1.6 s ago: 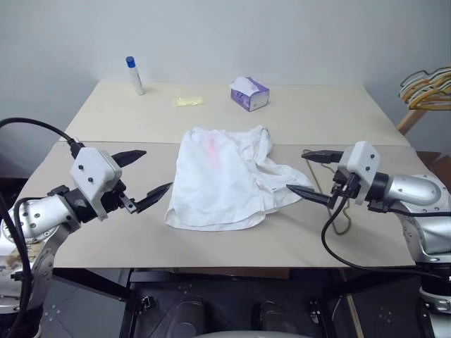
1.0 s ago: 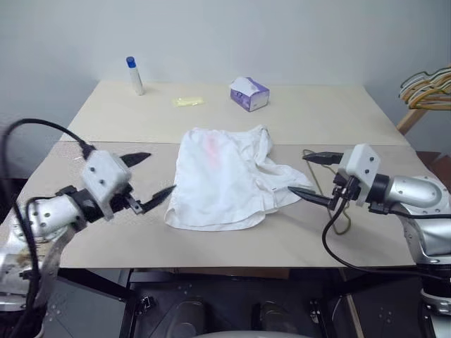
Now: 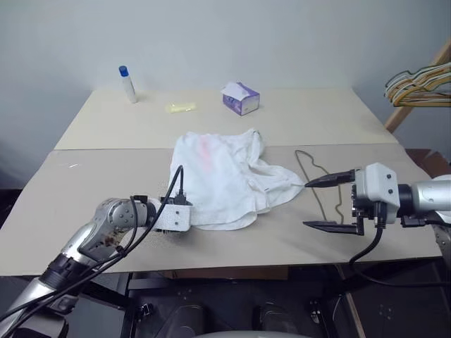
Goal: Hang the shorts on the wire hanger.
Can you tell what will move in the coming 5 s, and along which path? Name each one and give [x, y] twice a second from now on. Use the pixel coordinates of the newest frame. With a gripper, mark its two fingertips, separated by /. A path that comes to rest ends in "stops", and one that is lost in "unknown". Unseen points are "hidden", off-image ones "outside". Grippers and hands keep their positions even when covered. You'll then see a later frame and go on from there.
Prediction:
white shorts: [224, 181] [221, 178] [218, 174] [216, 172] [212, 172] [208, 173] [204, 173] [194, 176] [185, 178] [174, 180] [171, 180]
left gripper: [193, 205]/[185, 220] [182, 186]/[179, 209] [171, 168]/[174, 198] [193, 163]/[195, 199] [206, 175]/[203, 206] [218, 187]/[211, 212] [227, 200]/[218, 215] [194, 199]/[190, 208] [162, 198]/[162, 201] [158, 191]/[159, 202] [184, 190]/[185, 213]
right gripper: [304, 185]/[303, 223] [302, 187]/[300, 225] [300, 189]/[298, 227] [299, 189]/[295, 227] [299, 188]/[295, 225] [300, 186]/[295, 224] [300, 184]/[295, 223] [298, 186]/[293, 223] [295, 187]/[290, 224] [291, 189]/[287, 226] [288, 190]/[283, 226]

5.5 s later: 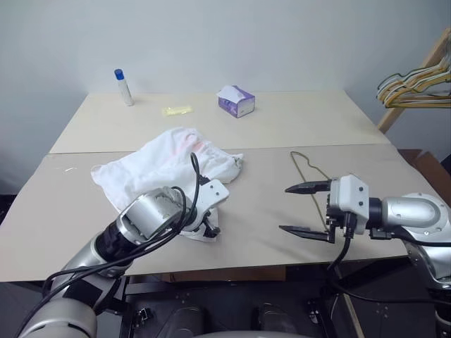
white shorts: [168, 181] [166, 180] [165, 180] [161, 180] [161, 181] [168, 184] [199, 189] [208, 205] [204, 115] [199, 45] [201, 127]
olive green wire hanger: [323, 188] [323, 188] [323, 188] [327, 187] [327, 187] [326, 187] [321, 186] [311, 183] [316, 183] [317, 183] [311, 183]
left gripper: [209, 190]/[211, 224] [200, 215]/[202, 220] [166, 215]/[166, 218] [159, 229]/[156, 237] [160, 233]/[157, 241] [161, 231]/[158, 239] [169, 211]/[163, 218] [163, 227]/[156, 232] outside outside [152, 196]/[147, 204]
right gripper: [285, 191]/[279, 227] [283, 189]/[277, 225] [256, 172]/[254, 205] [228, 169]/[237, 195] [231, 174]/[237, 189] [243, 183]/[245, 187] [278, 200]/[280, 204] [288, 216]/[289, 220] [278, 105]/[280, 108] [270, 27]/[272, 30] [264, 131]/[267, 135]

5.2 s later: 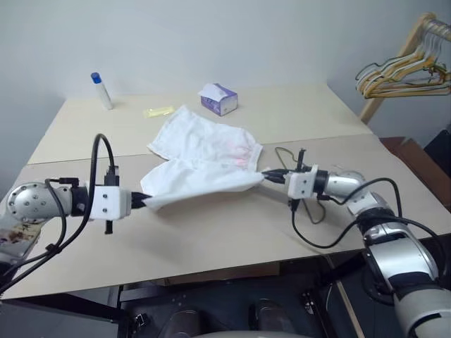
white shorts: [202, 161] [198, 190] [198, 209] [200, 213] [198, 214] [200, 214] [194, 219] [188, 223] stops
olive green wire hanger: [309, 182] [309, 183] [310, 183] [312, 183] [309, 182] [315, 179] [290, 142] [265, 143] [257, 153] [256, 156] [251, 151]
left gripper: [152, 196]/[147, 204] [156, 251]/[151, 260] [152, 247]/[142, 280] [167, 189]/[167, 232] [189, 165]/[199, 203] [194, 164]/[205, 200] [198, 137]/[214, 166] [200, 145]/[212, 171] [206, 153]/[214, 180] [209, 158]/[214, 184] [207, 171]/[210, 200]
right gripper: [261, 173]/[264, 177] [269, 209]/[273, 214] [281, 220]/[285, 240] [314, 199]/[305, 225] [328, 196]/[317, 207] [329, 199]/[325, 203] [321, 158]/[321, 162] [306, 146]/[306, 151] [300, 150]/[299, 153] [298, 152]/[297, 155] [295, 145]/[294, 149]

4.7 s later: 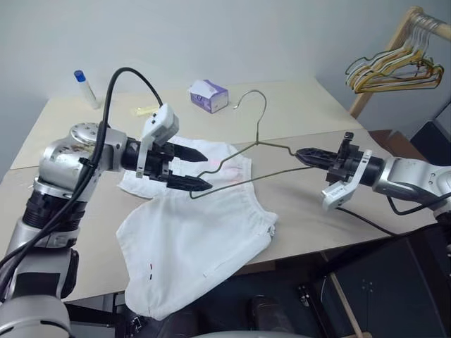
white shorts: [190, 222] [190, 222] [189, 223] [187, 224] [190, 222] [195, 218] [195, 218] [195, 218] [198, 215] [204, 212] [208, 211]
olive green wire hanger: [254, 156] [250, 149] [251, 146] [253, 147] [254, 154] [254, 162] [254, 162] [297, 167] [308, 184] [304, 188] [299, 182]
left gripper: [208, 160]/[213, 187] [208, 176]/[211, 203] [213, 178]/[217, 194] [213, 178]/[214, 184] [206, 169]/[207, 173] [208, 174]/[208, 178] [208, 174]/[208, 178] [191, 136]/[200, 166] [193, 148]/[204, 181] [192, 163]/[205, 197] [190, 168]/[204, 201]
right gripper: [296, 151]/[295, 155] [295, 142]/[294, 146] [296, 140]/[294, 145] [298, 140]/[296, 151] [301, 132]/[292, 172] [289, 161]/[286, 185] [286, 177]/[284, 181] [315, 202]/[314, 206] [313, 223]/[312, 226] [308, 227]/[307, 230] [306, 222]/[305, 225]

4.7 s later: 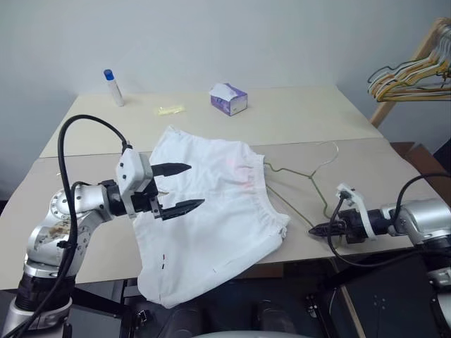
white shorts: [206, 212] [209, 211] [213, 210] [218, 209] [211, 218] [209, 220] [208, 220] [209, 220] [212, 219] [218, 219] [223, 219]
olive green wire hanger: [302, 188] [296, 179] [290, 169] [270, 153] [236, 160] [230, 163] [225, 161] [224, 155] [223, 154] [219, 161] [214, 168]
left gripper: [192, 167]/[205, 200] [189, 168]/[203, 201] [186, 169]/[200, 203] [185, 139]/[199, 177] [181, 121]/[189, 160] [188, 157]/[187, 181] [184, 171]/[184, 175] [183, 173]/[183, 177] [183, 175]/[183, 179] [181, 180]/[181, 183] [178, 184]/[178, 188]
right gripper: [309, 230]/[309, 232] [303, 217]/[303, 220] [297, 204]/[297, 207] [290, 182]/[289, 184] [274, 177]/[273, 181] [271, 180]/[270, 183] [283, 166]/[277, 179] [305, 157]/[291, 180] [306, 176]/[291, 192] [296, 180]/[288, 190] [286, 185]/[286, 188]

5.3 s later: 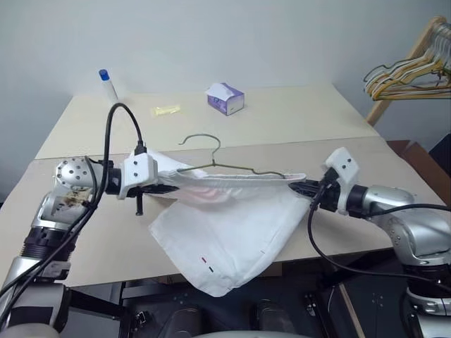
white shorts: [225, 218] [225, 218] [228, 205] [236, 206] [243, 208] [259, 207] [313, 202] [367, 197] [410, 199] [421, 207] [416, 201]
olive green wire hanger: [215, 171] [214, 181] [224, 163] [230, 161] [236, 160] [257, 157] [337, 151] [416, 145] hidden hidden hidden
left gripper: [179, 186]/[179, 189] [178, 192]/[178, 195] [186, 180]/[186, 183] [191, 177]/[191, 181] [196, 176]/[196, 180] [203, 169]/[204, 175] [213, 135]/[222, 151] [223, 100]/[240, 126] [230, 86]/[248, 118] [230, 88]/[249, 121] [229, 87]/[248, 122]
right gripper: [288, 184]/[289, 187] [281, 180]/[283, 183] [275, 184]/[264, 199] [277, 179]/[268, 194] [275, 177]/[271, 186] [287, 179]/[285, 183] [350, 177]/[349, 184] [412, 175]/[412, 185] outside outside outside

